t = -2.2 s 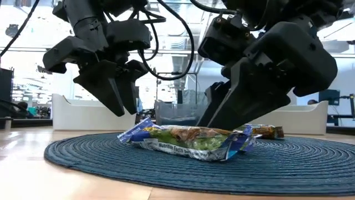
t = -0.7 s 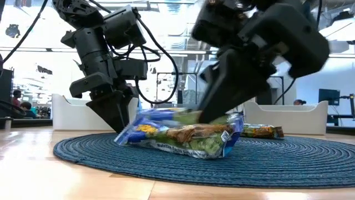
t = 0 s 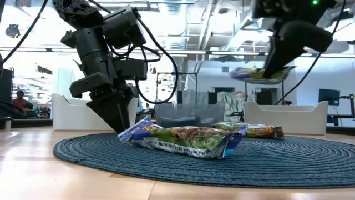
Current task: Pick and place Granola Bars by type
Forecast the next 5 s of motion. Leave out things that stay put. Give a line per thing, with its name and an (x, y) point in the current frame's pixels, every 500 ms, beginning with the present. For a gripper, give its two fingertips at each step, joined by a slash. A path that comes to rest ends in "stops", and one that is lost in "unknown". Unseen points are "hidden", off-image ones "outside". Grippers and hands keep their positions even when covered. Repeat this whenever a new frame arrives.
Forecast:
purple and green granola bar: (262, 75) (274, 78) (278, 95) hidden hidden hidden hidden hidden hidden hidden hidden
purple and green granola bar: (183, 141) (183, 141) (183, 141) (183, 141) (183, 141) (183, 141) (182, 141) (180, 141) (184, 141) (189, 142) (189, 142)
teal and orange granola bar: (247, 131) (247, 131) (247, 131) (247, 131) (247, 131) (247, 131) (246, 131) (244, 130) (242, 129) (239, 126) (217, 112)
robot's right gripper: (264, 76)/(263, 74) (279, 78)/(278, 76) (275, 95)/(275, 93) (286, 104)/(285, 101) (276, 101)/(276, 93) (248, 93)/(247, 89) (254, 129)/(251, 122) (251, 121)/(247, 117) (245, 136)/(246, 134) (242, 132)/(240, 130) (224, 119)/(224, 119)

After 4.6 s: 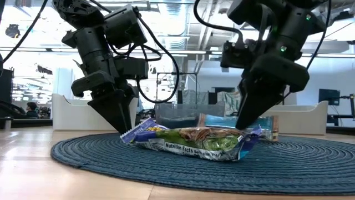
teal and orange granola bar: (239, 126) (209, 107) (182, 91) (164, 96) (156, 117) (151, 128) stops
robot's left gripper: (130, 131)/(125, 133) (127, 129)/(121, 131) (133, 95)/(127, 97) (129, 78)/(124, 83) (129, 78)/(124, 83) (143, 87)/(137, 90) (148, 108)/(143, 111) (150, 117)/(145, 120) (148, 120)/(144, 122) (147, 121)/(143, 123) (150, 125)/(145, 129)
robot's right gripper: (239, 128)/(237, 127) (211, 109)/(211, 109) (187, 91)/(187, 91) (162, 102)/(162, 102) (162, 109)/(161, 107) (193, 119)/(189, 116) (234, 135)/(225, 130) (230, 133)/(223, 130) (228, 133)/(222, 129) stops

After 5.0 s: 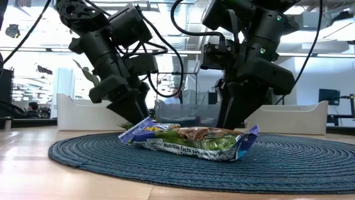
teal and orange granola bar: (151, 128) (151, 128) (151, 128) (155, 121) (149, 103) (120, 83) (110, 79) hidden hidden hidden hidden
robot's left gripper: (150, 125)/(145, 129) (146, 129)/(142, 133) (145, 127)/(142, 130) (150, 122)/(147, 124) (147, 100)/(145, 104) (115, 79)/(115, 83) (96, 75)/(97, 80) (96, 72)/(98, 82) (104, 61)/(106, 72) (112, 53)/(112, 66) (112, 54)/(112, 66)
robot's right gripper: (226, 132)/(220, 129) (223, 131)/(218, 128) (223, 131)/(218, 128) (223, 131)/(218, 128) (223, 131)/(218, 128) (221, 130)/(217, 127) (219, 129)/(215, 126) (219, 129)/(214, 126) (219, 129)/(214, 126) (215, 127)/(211, 124) (195, 86)/(191, 91)

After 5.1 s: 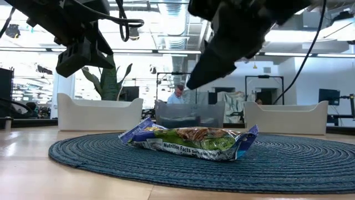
purple and green granola bar: (189, 142) (189, 142) (189, 142) (189, 142) (188, 142) (188, 142) (187, 141) (184, 135) (187, 124) (220, 93) (254, 82)
robot's left gripper: (112, 54)/(112, 66) (111, 56)/(110, 68) (104, 72)/(102, 84) (124, 94)/(109, 106) (123, 125)/(104, 132) (120, 133)/(102, 138) stops
robot's right gripper: (195, 79)/(191, 87) (198, 89)/(184, 112) (169, 69)/(171, 95) (165, 38)/(174, 70) (153, 85)/(168, 102) (172, 142)/(184, 136) (177, 144)/(186, 139) (184, 143)/(186, 141) (181, 124)/(182, 123) (224, 100)/(224, 98) (251, 80)/(251, 76)

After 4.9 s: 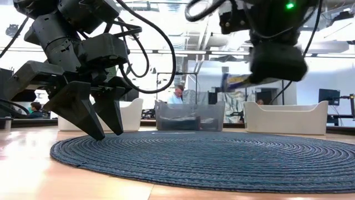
purple and green granola bar: (252, 81) (263, 87) (273, 94) (284, 100) hidden hidden hidden hidden hidden hidden hidden
robot's left gripper: (119, 134)/(101, 139) (118, 134)/(100, 139) (121, 132)/(104, 138) (123, 131)/(106, 137) (123, 131)/(105, 138) (145, 102)/(129, 106) outside outside outside outside outside
robot's right gripper: (255, 81)/(255, 78) (261, 75)/(262, 72) (282, 95)/(283, 93) (282, 98)/(284, 95) (269, 97)/(276, 88) (252, 64)/(255, 57) (262, 17)/(263, 15) outside outside outside outside/(229, 6)

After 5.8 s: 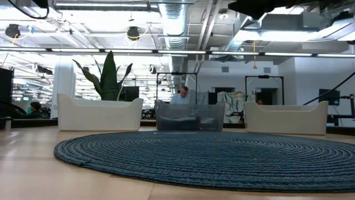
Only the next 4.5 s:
robot's left gripper: outside outside (83, 13)/(74, 5) (85, 10)/(77, 1) (88, 13)/(80, 5) (87, 15)/(79, 7) (89, 27)/(82, 20) (87, 19)/(75, 11) (94, 24)/(88, 17) (98, 45)/(92, 40)
robot's right gripper: outside/(228, 6) (236, 9)/(231, 18) (252, 20)/(245, 29) (280, 2)/(268, 13) (293, 12)/(281, 22) (289, 32)/(277, 40) (296, 34)/(280, 43) (296, 38)/(280, 46) stops

